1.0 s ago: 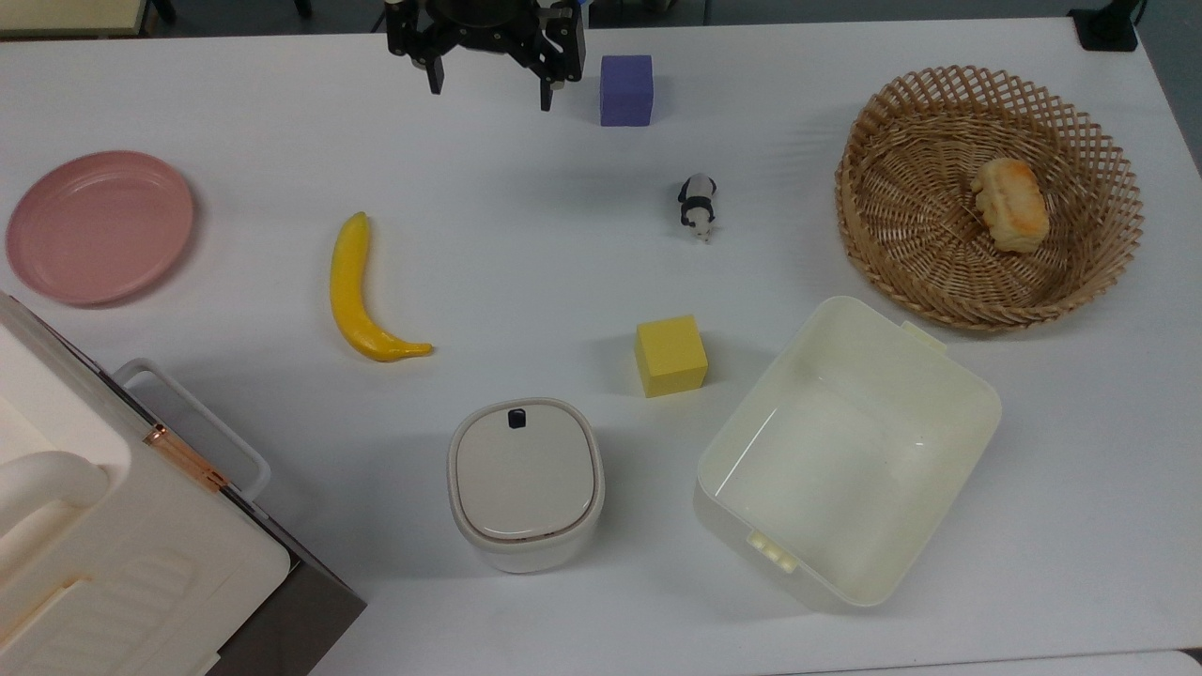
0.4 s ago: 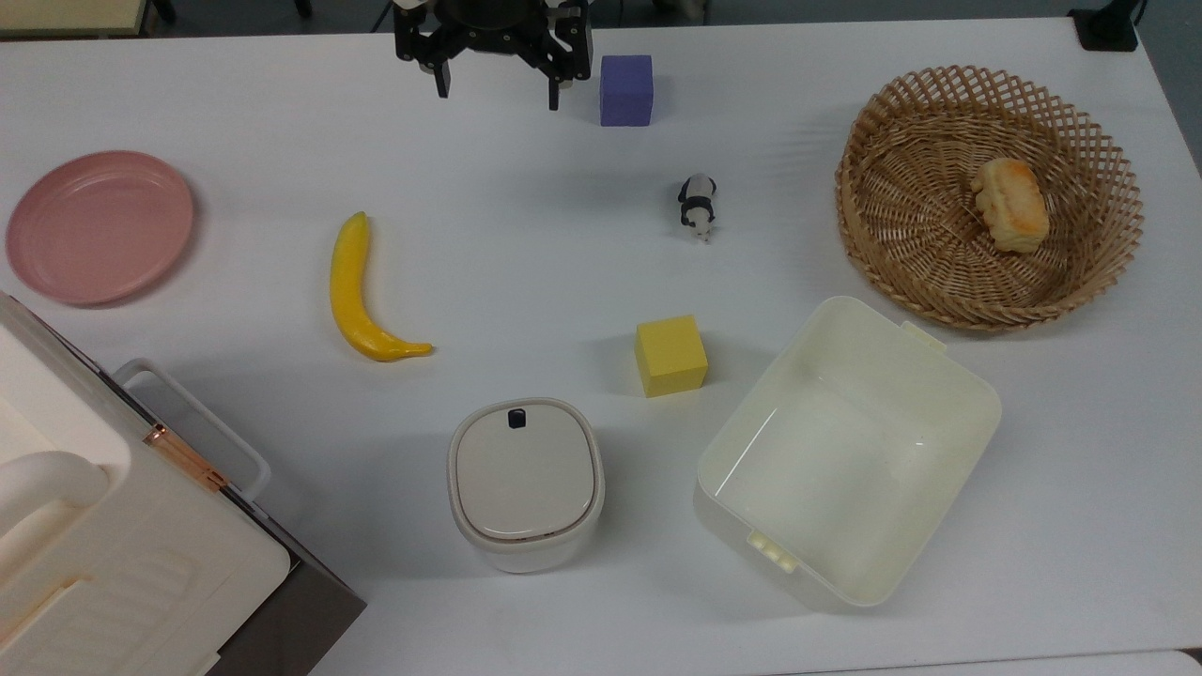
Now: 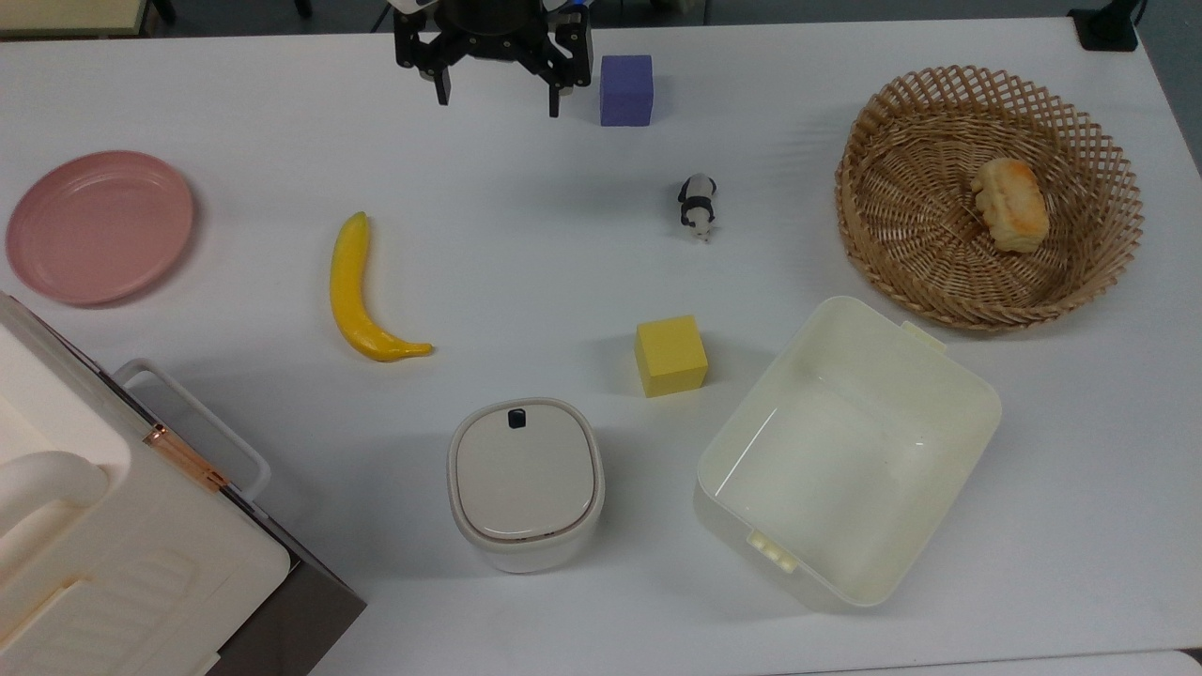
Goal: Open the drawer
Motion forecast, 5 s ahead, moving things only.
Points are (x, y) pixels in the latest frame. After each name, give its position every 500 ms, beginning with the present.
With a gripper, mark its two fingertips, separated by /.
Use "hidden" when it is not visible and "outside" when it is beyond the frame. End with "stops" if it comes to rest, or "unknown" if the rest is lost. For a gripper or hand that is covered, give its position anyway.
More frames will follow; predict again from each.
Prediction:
gripper: (451, 100)/(551, 110) (450, 103)/(549, 112) (446, 103)/(545, 112) (447, 104)/(547, 111) (449, 114)/(548, 119) (450, 118)/(548, 121) (413, 155)/(514, 148) (237, 250)/(342, 230) (184, 358)/(283, 338) (183, 416)/(256, 400) (200, 440)/(230, 431)

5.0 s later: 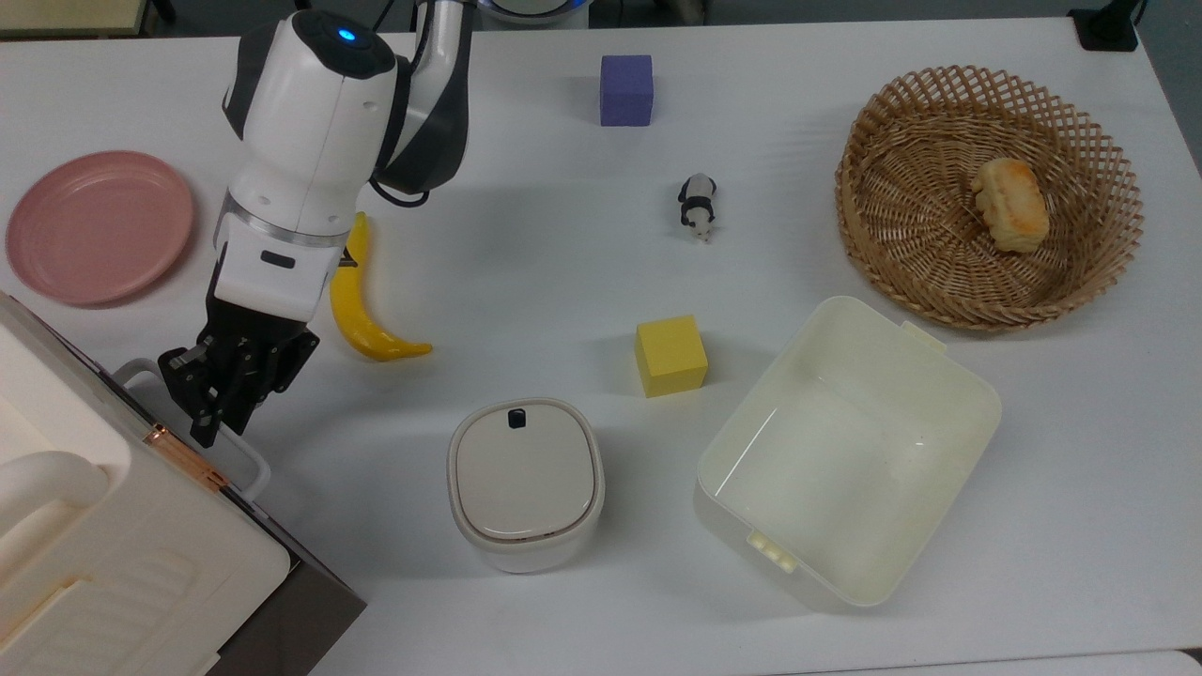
wooden drawer with white handle: (96, 515) (100, 512) (101, 511) (101, 511) (101, 511) (105, 507) (149, 468) (219, 420) (252, 400) stops
gripper: (202, 441)/(231, 432) (216, 424)/(239, 418) (238, 373)/(260, 368) (189, 397)/(217, 392) (195, 426)/(218, 421) (198, 425)/(217, 421) (243, 387)/(260, 383) (327, 334)/(342, 330) (364, 321)/(394, 313) (366, 276)/(460, 266) (432, 141)/(531, 148)

